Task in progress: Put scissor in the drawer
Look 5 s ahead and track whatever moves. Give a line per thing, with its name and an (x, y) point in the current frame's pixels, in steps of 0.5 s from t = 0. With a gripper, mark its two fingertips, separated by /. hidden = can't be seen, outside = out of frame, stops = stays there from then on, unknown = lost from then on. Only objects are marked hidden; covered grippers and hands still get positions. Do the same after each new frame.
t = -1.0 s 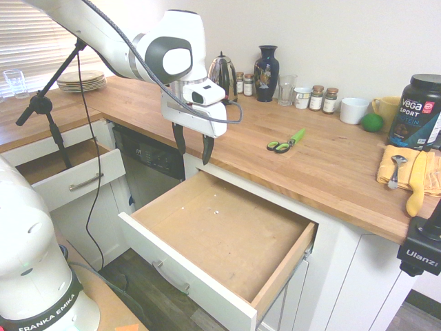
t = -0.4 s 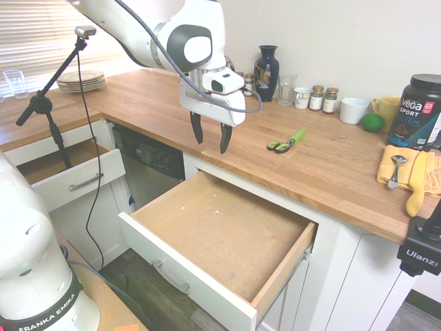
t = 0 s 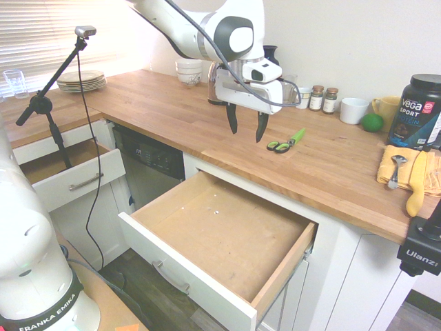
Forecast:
green and black scissors: (287, 142) (287, 142) (287, 142) (287, 142) (287, 142) (287, 142) (286, 142) (285, 142) (282, 139) (274, 126) (265, 116)
gripper: (259, 140)/(237, 131) (282, 132)/(261, 125) (294, 132)/(273, 125) (299, 138)/(278, 131) (298, 144)/(278, 137) (298, 147)/(278, 140) (296, 146)/(280, 140) (292, 143)/(285, 141) (288, 141)/(285, 139) (282, 122)/(279, 121) (274, 116)/(271, 115)

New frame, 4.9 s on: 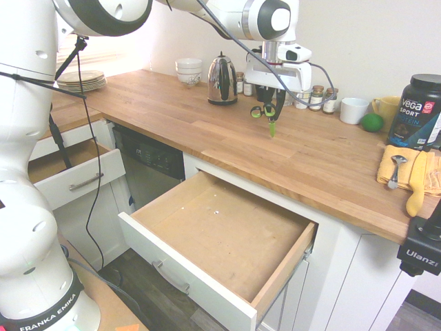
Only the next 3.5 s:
green and black scissors: (267, 117) (256, 112) (231, 121) (212, 155) (209, 197) (209, 213) (212, 227) (216, 234)
gripper: (275, 117)/(272, 116) (265, 112)/(262, 111) (242, 122)/(239, 121) (224, 156)/(220, 155) (217, 197)/(214, 195) (217, 218)/(213, 216) (220, 224)/(217, 222) (223, 231)/(220, 229)

